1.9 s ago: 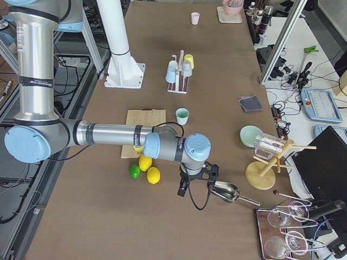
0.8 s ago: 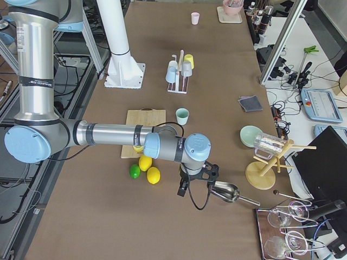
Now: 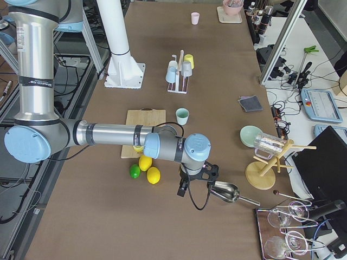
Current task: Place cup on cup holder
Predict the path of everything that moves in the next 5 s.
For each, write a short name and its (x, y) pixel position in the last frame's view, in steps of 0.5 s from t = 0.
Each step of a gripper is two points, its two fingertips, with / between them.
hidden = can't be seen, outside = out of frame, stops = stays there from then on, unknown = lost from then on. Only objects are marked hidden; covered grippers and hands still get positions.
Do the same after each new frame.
robot's left gripper: outside outside/(194, 2) outside/(197, 4) outside/(199, 0) outside/(201, 2) (208, 5)/(199, 10) (200, 14)/(191, 15) (196, 17)/(187, 16) stops
robot's right gripper: (188, 173)/(182, 191) (188, 172)/(182, 191) (189, 171)/(184, 189) (194, 162)/(190, 180) (199, 147)/(198, 164) (202, 128)/(202, 143) (197, 113)/(199, 125) (186, 103)/(191, 114) (183, 99)/(189, 109) (192, 101)/(200, 110) (194, 104)/(204, 113)

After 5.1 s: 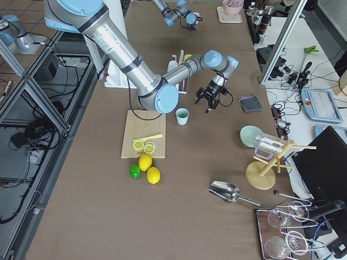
pink cup: (195, 18) (195, 18) (195, 18) (195, 18) (195, 18) (195, 17) (195, 17) (195, 16) (198, 14) (203, 12) (207, 9)
robot's left gripper: (197, 20)/(189, 18) (197, 20)/(189, 18) (198, 20)/(189, 18) (197, 19)/(188, 18) (197, 19)/(188, 18) (196, 19)/(188, 17) (196, 19)/(188, 17) (196, 18)/(189, 17) (198, 17)/(192, 16) (204, 15)/(197, 15) (209, 13)/(202, 13)
robot's right gripper: (195, 105)/(205, 113) (194, 106)/(204, 115) (190, 105)/(199, 114) (187, 107)/(196, 116) (184, 109)/(194, 118) (182, 111)/(191, 119) (180, 111)/(189, 120) (177, 111)/(186, 120) (175, 112)/(184, 121) (173, 114)/(183, 123) (173, 118)/(180, 125)

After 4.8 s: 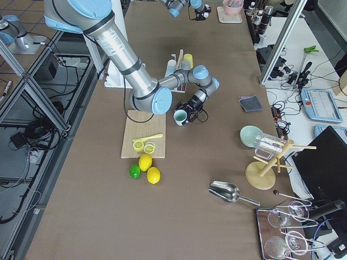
mint green cup: (181, 118) (181, 117) (181, 108) (185, 98) (192, 89) (199, 80) (203, 76) hidden hidden hidden hidden
pink cup: (206, 10) (208, 7) (209, 6) (210, 7) (211, 9) (212, 11) (204, 16) (188, 23) (176, 30) (174, 35) (174, 40)
robot's left gripper: (207, 14)/(200, 14) (211, 8)/(203, 10) (212, 4)/(205, 7) (213, 9)/(206, 14) (216, 14)/(209, 19) (216, 15)/(209, 21) (214, 14)/(207, 20) (198, 28)/(189, 31) (179, 32)/(169, 33) (180, 38)/(170, 39) (181, 41)/(172, 44)
robot's right gripper: (173, 116)/(182, 124) (173, 118)/(181, 124) (175, 109)/(183, 115) (181, 100)/(190, 106) (193, 93)/(202, 98) (198, 79)/(206, 85) (205, 72)/(213, 78) (208, 74)/(217, 80) (200, 68)/(209, 73) (191, 62)/(200, 66) (187, 62)/(196, 65)

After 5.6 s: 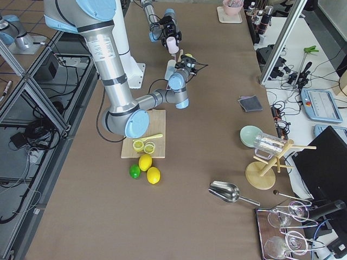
pink cup: (172, 45) (172, 47) (171, 49) (170, 51) (171, 52) (172, 53) (173, 54) (173, 55) (173, 56) (173, 58) (173, 60)
robot's left gripper: (176, 47)/(167, 50) (174, 49)/(165, 52) (173, 51)/(164, 54) (173, 52)/(165, 55) (174, 54)/(165, 56) (175, 55)/(167, 58) (176, 56)/(167, 59) (176, 57)/(168, 59) (177, 55)/(166, 59) (177, 54)/(166, 58) (178, 51)/(165, 54)
robot's right gripper: (185, 63)/(194, 67) (184, 65)/(193, 68) (183, 66)/(192, 70) (181, 65)/(193, 71) (183, 68)/(195, 73) (187, 81)/(200, 87) (193, 102)/(206, 112) (201, 122)/(210, 136) (208, 137)/(214, 153) (212, 150)/(213, 167) (208, 158)/(206, 175)

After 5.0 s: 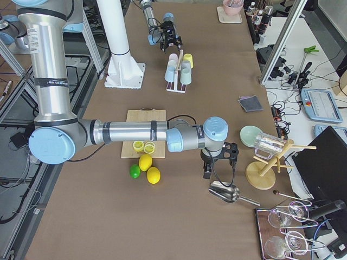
robot's left gripper: (177, 51)/(165, 54) (187, 50)/(174, 53) (198, 49)/(186, 53) (202, 46)/(192, 51) (201, 35)/(193, 41) (196, 26)/(192, 33) (194, 11)/(192, 17) (197, 0)/(194, 7) outside outside outside
robot's right gripper: (208, 157)/(207, 175) (202, 166)/(196, 184) (197, 173)/(191, 191) (196, 175)/(189, 194) (196, 174)/(188, 193) (195, 175)/(188, 195) (195, 174)/(188, 194) (196, 175)/(189, 195) (195, 179)/(188, 198) (198, 177)/(193, 197) (199, 176)/(194, 196)

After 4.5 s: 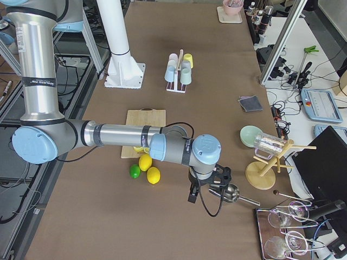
robot's right gripper: (198, 177)/(193, 197) (199, 176)/(194, 196) (199, 176)/(194, 196) (199, 174)/(194, 194) (199, 172)/(194, 192) (199, 170)/(194, 190) (199, 170)/(194, 190) (199, 170)/(194, 190) (199, 170)/(194, 190) (197, 172)/(192, 192) (196, 174)/(190, 194)

